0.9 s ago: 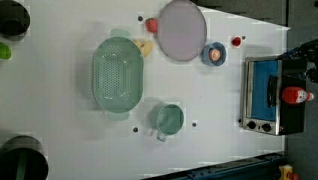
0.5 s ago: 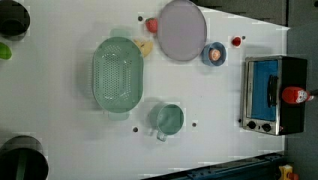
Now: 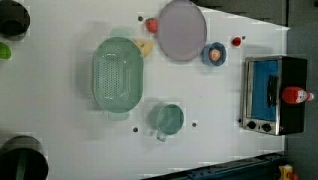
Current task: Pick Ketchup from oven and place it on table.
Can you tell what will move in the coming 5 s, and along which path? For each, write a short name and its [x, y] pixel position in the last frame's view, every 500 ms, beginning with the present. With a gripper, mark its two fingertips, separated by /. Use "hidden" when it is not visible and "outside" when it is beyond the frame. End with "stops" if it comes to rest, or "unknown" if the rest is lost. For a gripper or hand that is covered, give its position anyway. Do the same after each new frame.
red ketchup bottle: [296, 95] [296, 95] [296, 95] [297, 94] [300, 90] [306, 80] [307, 72] [252, 83] [219, 88] [210, 86] [210, 86]
black robot gripper: outside outside [305, 90]/[305, 113] [302, 88]/[304, 106] [302, 83]/[305, 98] [306, 72]/[311, 88] [305, 64]/[313, 79] [248, 78]/[258, 91] [215, 83]/[225, 97] [209, 80]/[218, 95] [244, 67]/[253, 86]

